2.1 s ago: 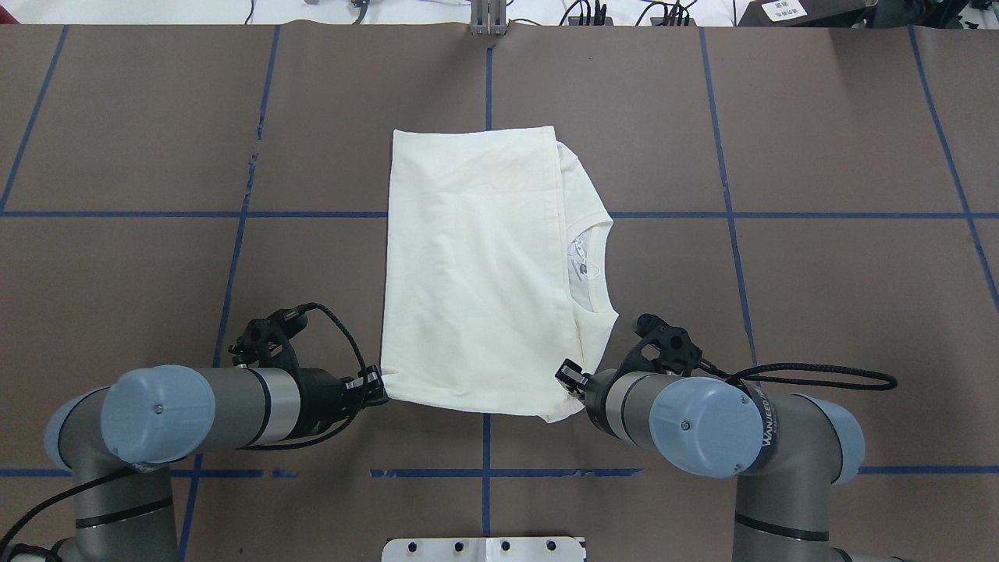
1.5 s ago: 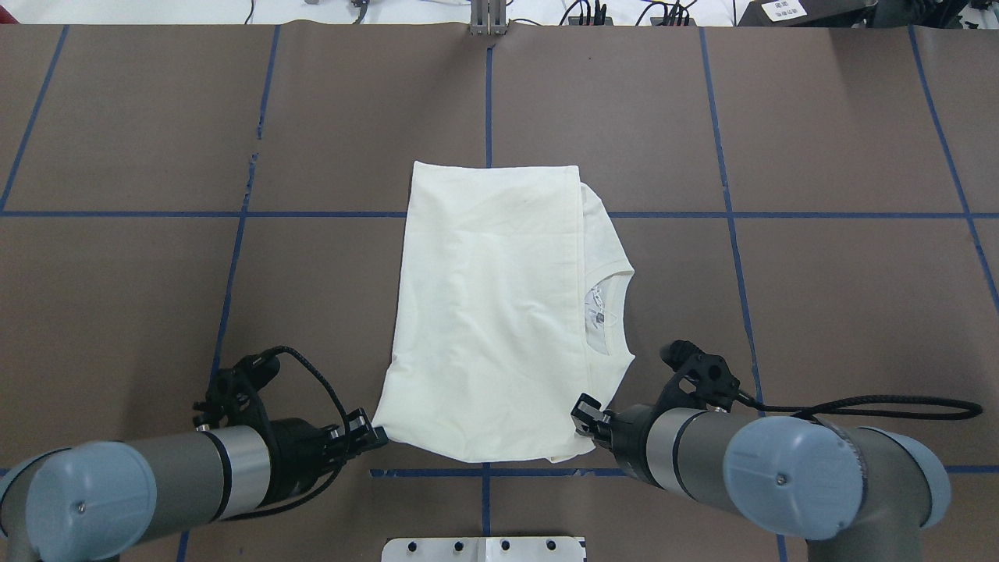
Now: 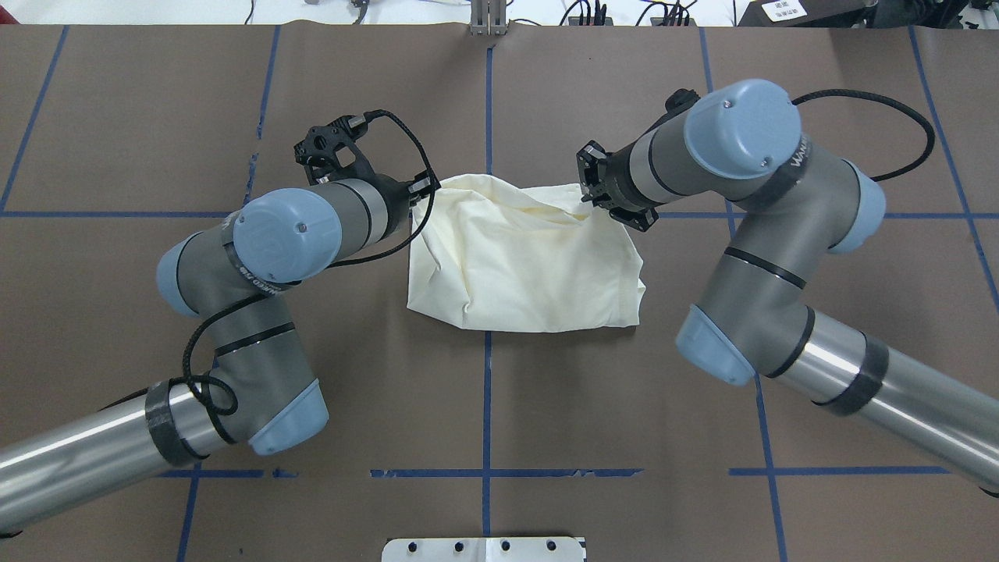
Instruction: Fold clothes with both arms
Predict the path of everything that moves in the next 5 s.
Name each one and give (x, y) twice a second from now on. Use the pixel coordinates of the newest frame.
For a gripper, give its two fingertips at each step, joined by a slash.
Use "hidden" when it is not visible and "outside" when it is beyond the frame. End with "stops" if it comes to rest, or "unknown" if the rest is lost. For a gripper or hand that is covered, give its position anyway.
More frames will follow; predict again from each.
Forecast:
white T-shirt: (524, 259) (514, 241) (510, 231) (509, 229) (509, 230) stops
robot's left gripper: (421, 193)/(421, 193) (412, 156)/(413, 156) (412, 139)/(414, 139) (387, 145)/(401, 139) (390, 207)/(391, 206) (425, 244)/(425, 244) (429, 298)/(429, 298) (420, 314)/(420, 314) (426, 267)/(426, 267) (447, 246)/(447, 246) (419, 261)/(419, 261)
robot's right gripper: (588, 201)/(590, 203) (573, 179)/(575, 181) (577, 175)/(579, 177) (575, 174)/(577, 176) (571, 171)/(573, 174) (569, 170)/(571, 172) (570, 172)/(572, 174) (570, 173)/(572, 175) (568, 173)/(570, 175) (563, 171)/(567, 175) (561, 149)/(588, 175)

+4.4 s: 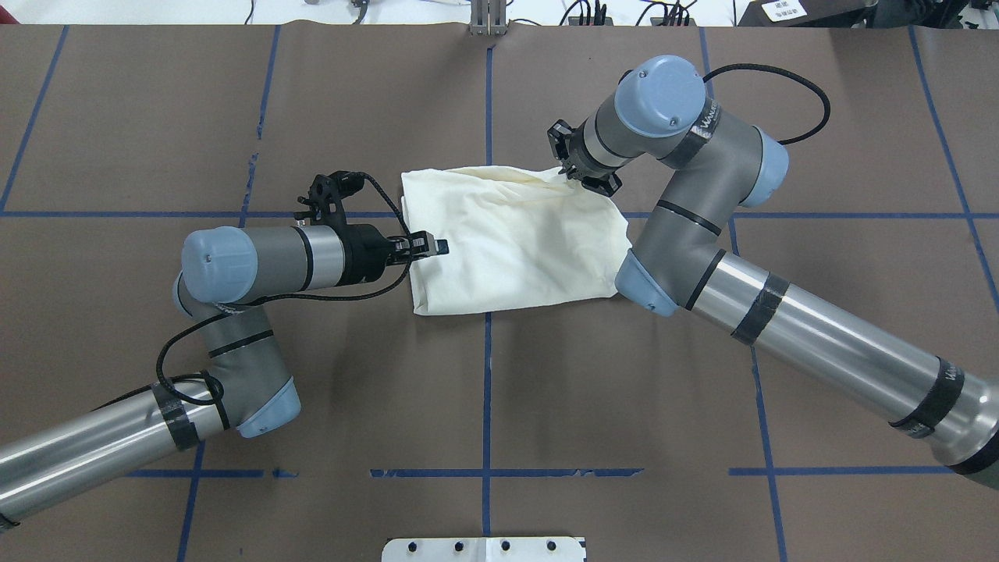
robot's left gripper: (447, 247)/(447, 247) (429, 256)/(429, 256) (402, 263)/(402, 263) (329, 217)/(329, 217) (252, 215)/(252, 215) (246, 218)/(246, 218) (246, 219)/(246, 219) (244, 219)/(244, 219) (245, 219)/(245, 219) (227, 203)/(228, 203) (111, 148)/(111, 148)
robot's right gripper: (565, 173)/(567, 175) (556, 159)/(577, 181) (574, 123)/(616, 159) (542, 148)/(586, 180) (498, 187)/(536, 213) (488, 246)/(504, 254) (492, 202)/(492, 202) (504, 161)/(504, 161) (564, 110)/(564, 110) (625, 84)/(625, 84) (767, 99)/(767, 99)

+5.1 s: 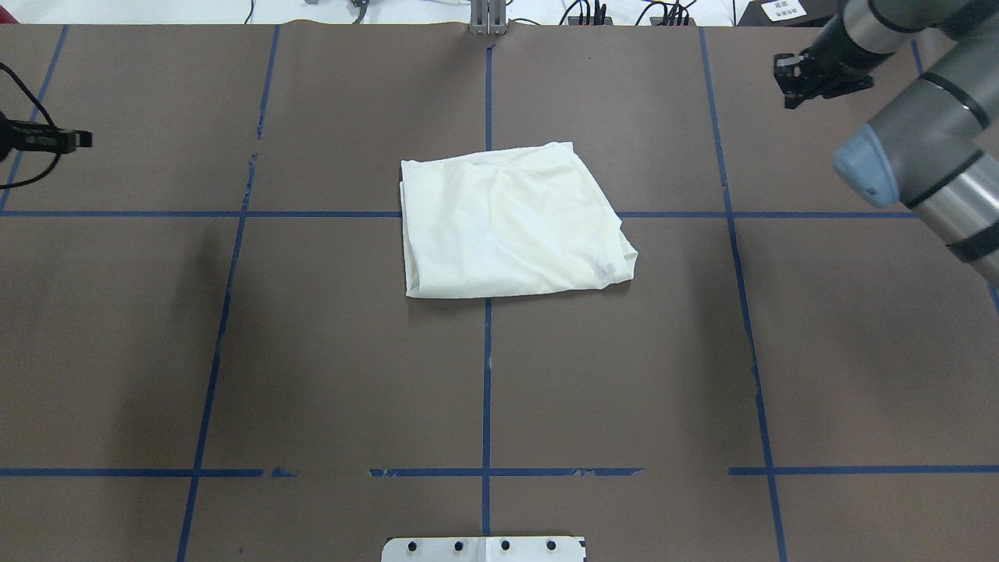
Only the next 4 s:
robot's left gripper: (92, 141)/(93, 141) outside outside outside outside outside outside outside outside
robot's right gripper: (786, 104)/(786, 104) (927, 182)/(927, 182) (945, 210)/(988, 210) (986, 216)/outside outside outside stops

